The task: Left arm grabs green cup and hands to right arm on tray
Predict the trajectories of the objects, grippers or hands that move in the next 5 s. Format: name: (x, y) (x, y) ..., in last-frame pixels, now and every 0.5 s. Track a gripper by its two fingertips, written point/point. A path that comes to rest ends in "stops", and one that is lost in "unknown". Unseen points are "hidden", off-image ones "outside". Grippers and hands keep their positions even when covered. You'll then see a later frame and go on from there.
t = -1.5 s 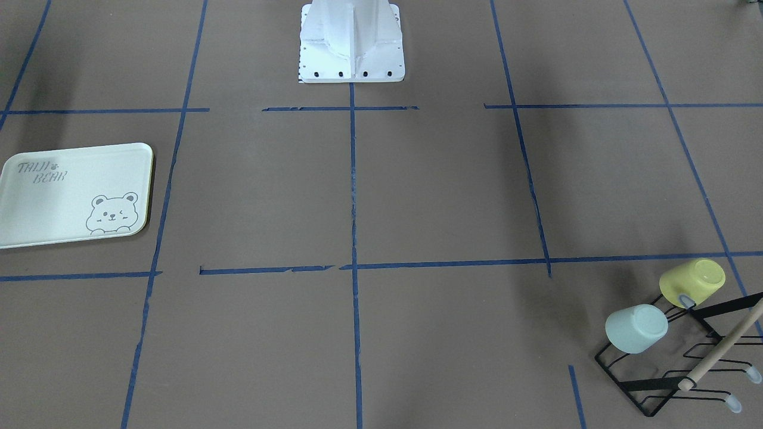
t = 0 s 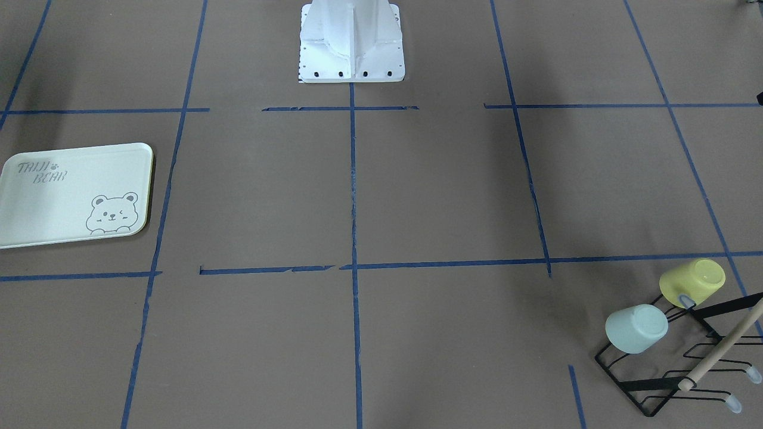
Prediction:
pale green cup: (637, 328) (637, 328) (637, 328) (637, 328) (637, 328) (637, 328) (638, 330) (640, 332) (649, 292) (596, 250) (497, 208)
robot's left gripper: outside/(759, 102) outside/(739, 130) (724, 185)/(680, 187) (693, 250)/(641, 257) (674, 302)/(621, 309) (667, 317)/(615, 324) (669, 318)/(618, 325) (659, 322)/(623, 327) (675, 294)/(637, 300) (659, 229)/(618, 236) (522, 196)/(491, 204)

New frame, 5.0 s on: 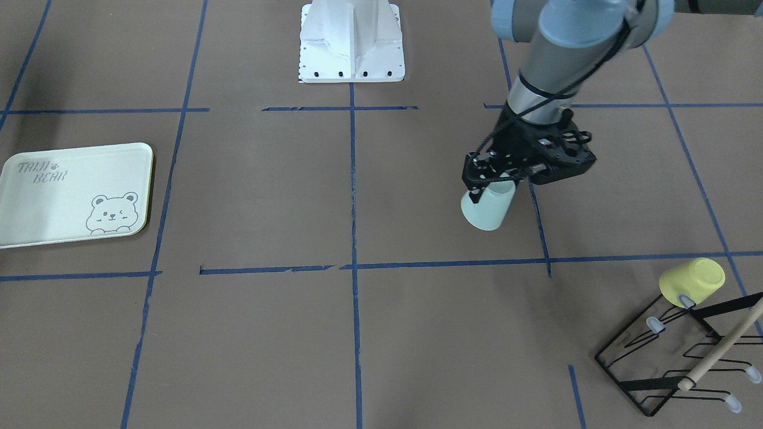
pale green cup: (488, 204) (423, 162) (358, 121) (343, 95) (344, 74) (345, 53) (344, 49) (343, 46) (342, 43) stops
robot's left gripper: (510, 192)/(480, 200) (418, 160)/(393, 165) (363, 116)/(343, 116) (352, 79)/(339, 74) (350, 51)/(345, 53) (352, 45)/(353, 54) (353, 39)/(357, 53) (349, 35)/(353, 52) stops
robot's right gripper: outside (50, 146)/(14, 165) (136, 125)/(110, 147) (214, 75)/(196, 103) (251, 32)/(245, 66) outside/(270, 31) outside/(287, 21) outside/(298, 31) outside/(311, 35) outside/(316, 39) outside/(316, 44)

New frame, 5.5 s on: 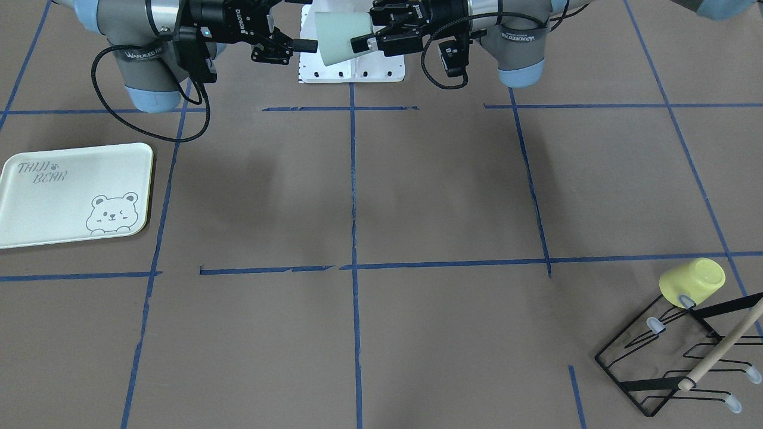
pale green cup: (343, 37) (343, 36) (342, 35) (344, 35) (323, 33) (289, 30) (191, 111) (131, 143) (80, 165) (29, 187) (28, 188)
robot's left gripper: (348, 26)/(352, 45) (346, 24)/(349, 44) (346, 24)/(349, 43) (349, 25)/(352, 46) (353, 20)/(358, 48) (358, 26)/(364, 53) (371, 45)/(379, 69) (406, 99)/(404, 111) (489, 151)/(482, 159) (551, 175)/(542, 183) (591, 184)/(579, 191)
robot's right gripper: outside/(317, 45) outside/(323, 39) (327, 14)/(328, 24) (328, 16)/(328, 19) (326, 17)/(326, 19) (272, 10)/(272, 12) (180, 91)/(180, 92) (62, 169)/(62, 170) (17, 191)/(15, 191) (13, 194)/(11, 195) (33, 175)/(31, 175)

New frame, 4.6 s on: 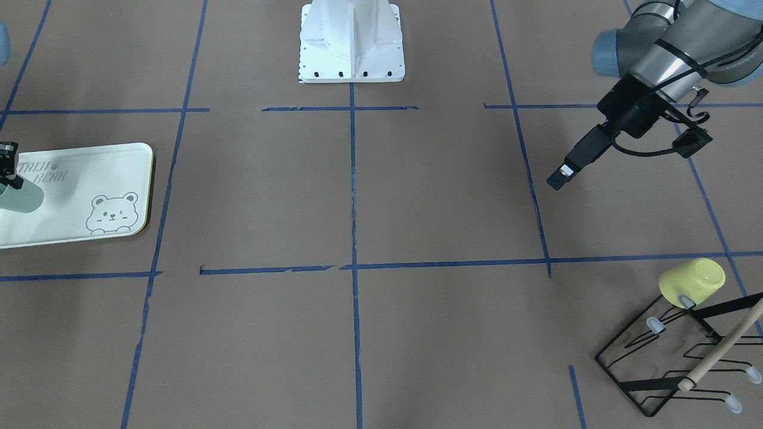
pale green cup: (15, 193) (32, 187) (49, 180) (62, 175) stops
robot's left gripper: (562, 179)/(552, 186) (595, 184)/(581, 191) (596, 182)/(583, 189) (598, 179)/(585, 185) (599, 177)/(586, 182) (646, 165)/(621, 166) (739, 146)/(700, 143) outside outside outside outside
robot's right gripper: (20, 187)/(18, 187) (42, 173)/(40, 174) (71, 172)/(69, 172) (78, 173)/(71, 174) (88, 152)/(40, 163) outside outside outside outside outside outside

